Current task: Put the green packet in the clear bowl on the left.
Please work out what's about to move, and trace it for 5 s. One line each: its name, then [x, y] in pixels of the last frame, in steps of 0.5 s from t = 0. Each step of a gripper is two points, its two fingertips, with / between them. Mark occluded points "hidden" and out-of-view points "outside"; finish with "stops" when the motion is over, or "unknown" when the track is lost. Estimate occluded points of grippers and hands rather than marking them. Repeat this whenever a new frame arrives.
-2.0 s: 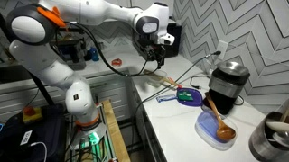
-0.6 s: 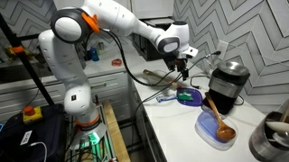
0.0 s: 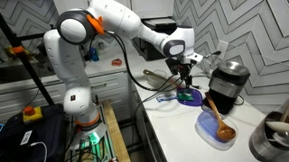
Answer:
green packet: [185, 96] [185, 96] [185, 96] [185, 96] [185, 96] [186, 97] [186, 95] [182, 87] [169, 78] [163, 72] [162, 71]
gripper: [187, 88]/[182, 80] [184, 96]/[179, 88] [180, 92]/[179, 87] [186, 92]/[184, 86] [190, 94]/[188, 88] [190, 95]/[190, 94] [190, 92]/[190, 92] [187, 83]/[187, 83] [172, 73]/[172, 73] [165, 67]/[165, 67] [166, 67]/[166, 67]

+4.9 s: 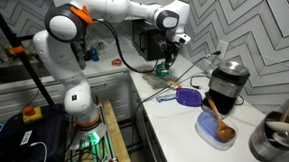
green packet: [163, 71] [160, 72] [158, 72] [153, 69] [153, 69] [155, 67] [157, 67] [160, 68] [161, 69] stops
gripper: [166, 67]/[166, 67] [166, 69]/[166, 69] [163, 69]/[163, 69] [156, 64]/[156, 64] [156, 66]/[156, 66] [159, 64]/[159, 64] [161, 64]/[161, 64] [164, 65]/[164, 65] stops

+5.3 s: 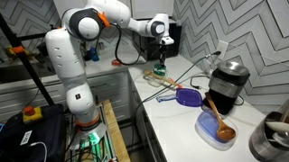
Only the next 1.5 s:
green packet: [160, 70] [159, 72] [158, 75] [157, 77]
gripper: [163, 67]/[163, 67] [162, 69]/[162, 69] [162, 72]/[162, 72] [162, 74]/[162, 72]

